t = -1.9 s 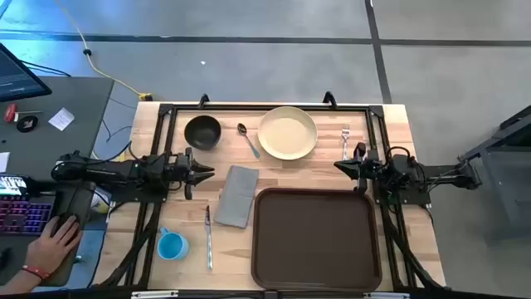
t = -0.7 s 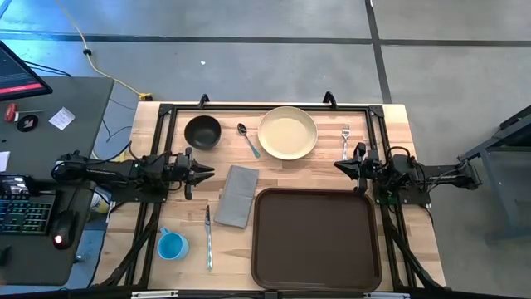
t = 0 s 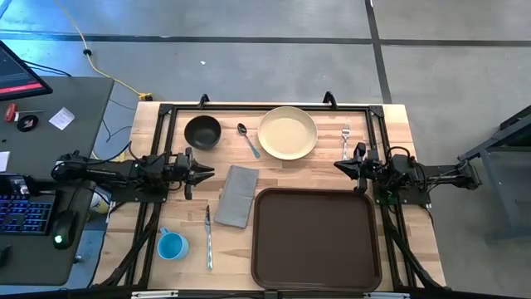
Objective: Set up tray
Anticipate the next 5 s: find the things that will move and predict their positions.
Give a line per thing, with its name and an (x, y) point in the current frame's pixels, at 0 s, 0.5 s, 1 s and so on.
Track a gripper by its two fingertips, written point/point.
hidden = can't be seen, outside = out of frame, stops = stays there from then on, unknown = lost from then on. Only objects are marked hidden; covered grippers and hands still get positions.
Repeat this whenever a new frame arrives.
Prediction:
robot's left gripper: (215, 171)/(215, 176) (215, 171)/(215, 175) (206, 161)/(205, 165) (195, 131)/(193, 132) (216, 157)/(219, 158) (229, 187)/(239, 190) (221, 188)/(233, 188) (225, 193)/(232, 192) (228, 194)/(235, 194) (231, 192)/(231, 192) (231, 188)/(232, 188)

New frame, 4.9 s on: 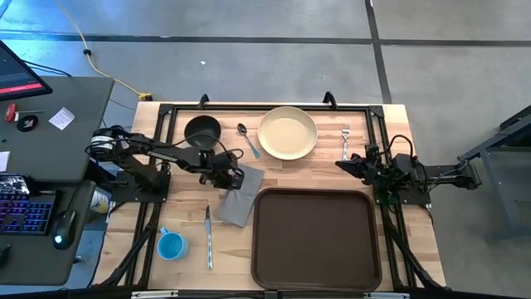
gray cloth napkin: (240, 195) (253, 208) (267, 221) (280, 233) (287, 245) (285, 240) (284, 238) (284, 238) (282, 236) (275, 228) (269, 220)
brown tray: (316, 239) (316, 239) (316, 239) (316, 239) (311, 239) (303, 238) stops
robot's left gripper: (232, 188)/(232, 188) (236, 180)/(236, 180) (250, 184)/(251, 184) (279, 229)/(280, 229) (284, 243)/(285, 243) (280, 233)/(282, 233) (262, 226)/(263, 226) (289, 214)/(290, 215) (287, 221)/(288, 223) (256, 201)/(257, 202) (283, 222)/(284, 224)
robot's right gripper: (335, 163)/(335, 162) (341, 156)/(341, 156) (343, 152)/(343, 152) (344, 156)/(344, 156) (343, 163)/(343, 163) (341, 170)/(341, 170) (337, 174)/(337, 174) (334, 179)/(334, 179) (330, 174)/(329, 174) (327, 175)/(327, 175) (329, 185)/(329, 185)

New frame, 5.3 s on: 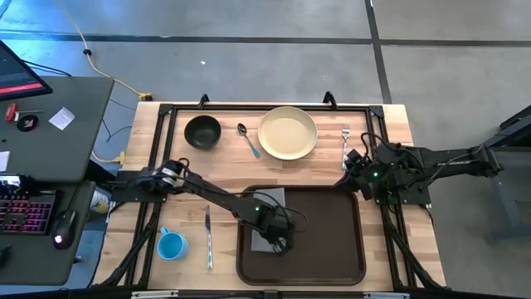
robot's left gripper: (276, 235)/(277, 237) (268, 246)/(270, 249) (272, 243)/(273, 246) (276, 211)/(277, 214) (261, 178)/(262, 181) (244, 191)/(245, 194) (233, 193)/(234, 196) (232, 193)/(233, 196) (232, 193)/(233, 196) (244, 189)/(244, 193) (254, 186)/(250, 204)
robot's right gripper: (330, 189)/(330, 189) (330, 190)/(330, 190) (332, 191)/(332, 191) (334, 205)/(334, 205) (301, 197)/(305, 195) (284, 197)/(288, 196) (282, 198)/(290, 197) (278, 195)/(283, 194) (270, 198)/(270, 198) (277, 200)/(277, 200) (269, 196)/(269, 196)

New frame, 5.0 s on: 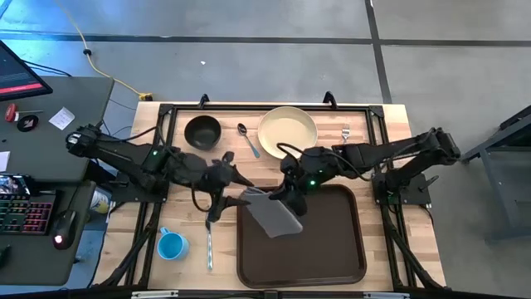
gray cloth napkin: (272, 213) (270, 208) (271, 208) (276, 215) (273, 206) (267, 209) (262, 217) (283, 269) (267, 265) (264, 247) (266, 238)
robot's left gripper: (254, 186)/(250, 204) (261, 186)/(257, 203) (263, 192)/(257, 209) (261, 197)/(257, 211) (261, 196)/(260, 202) (254, 203)/(254, 204) (256, 212)/(255, 212) (280, 266)/(280, 266) (257, 250)/(256, 250) (261, 225)/(261, 226) (258, 218)/(257, 219)
robot's right gripper: (269, 196)/(269, 196) (267, 199)/(267, 199) (270, 203)/(270, 203) (272, 205)/(272, 205) (270, 198)/(270, 198) (273, 197)/(273, 196) (303, 196)/(300, 186) (336, 196)/(332, 187) (334, 184)/(333, 177) (330, 192)/(329, 185) (331, 192)/(330, 185)

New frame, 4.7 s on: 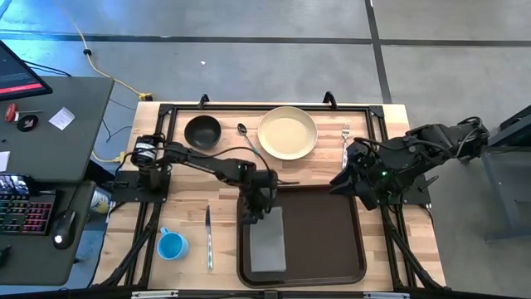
robot's left gripper: (262, 218)/(261, 220) (257, 214)/(256, 216) (258, 210)/(257, 212) (259, 204)/(257, 214) (265, 202)/(264, 215) (264, 238)/(263, 248) (261, 254)/(261, 263) (259, 257)/(258, 265) (258, 264)/(257, 272) stops
robot's right gripper: (330, 192)/(329, 185) (331, 192)/(331, 185) (331, 193)/(331, 185) (332, 193)/(331, 186) (332, 194)/(331, 186) (331, 191)/(330, 183) (324, 215)/(324, 207) (323, 231)/(323, 223) (321, 229)/(322, 221) stops

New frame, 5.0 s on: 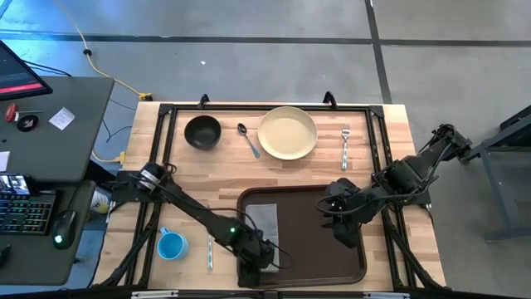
blue mug: (172, 245) (172, 245) (172, 245) (172, 245) (172, 245) (162, 257) (157, 265) stops
silver table knife: (209, 238) (209, 238) (209, 238) (209, 238) (209, 238) (210, 237) (211, 236) (212, 235) (225, 234) (239, 232) (248, 232)
robot's left gripper: (260, 264)/(259, 273) (236, 236)/(240, 243) (218, 243)/(226, 246) (212, 241)/(220, 242) (204, 242)/(213, 242) (206, 242)/(214, 242) (207, 240)/(212, 241) (211, 239)/(212, 239) (221, 232)/(223, 232) (240, 237)/(241, 237) (250, 238)/(252, 237)
robot's right gripper: (323, 226)/(324, 218) (320, 220)/(321, 211) (314, 206)/(315, 197) (312, 202)/(312, 193) (312, 201)/(311, 192) (312, 201)/(311, 192) (311, 200)/(310, 191) (311, 199)/(311, 194) (311, 198)/(311, 195) (324, 198)/(324, 197) (346, 183)/(346, 182)

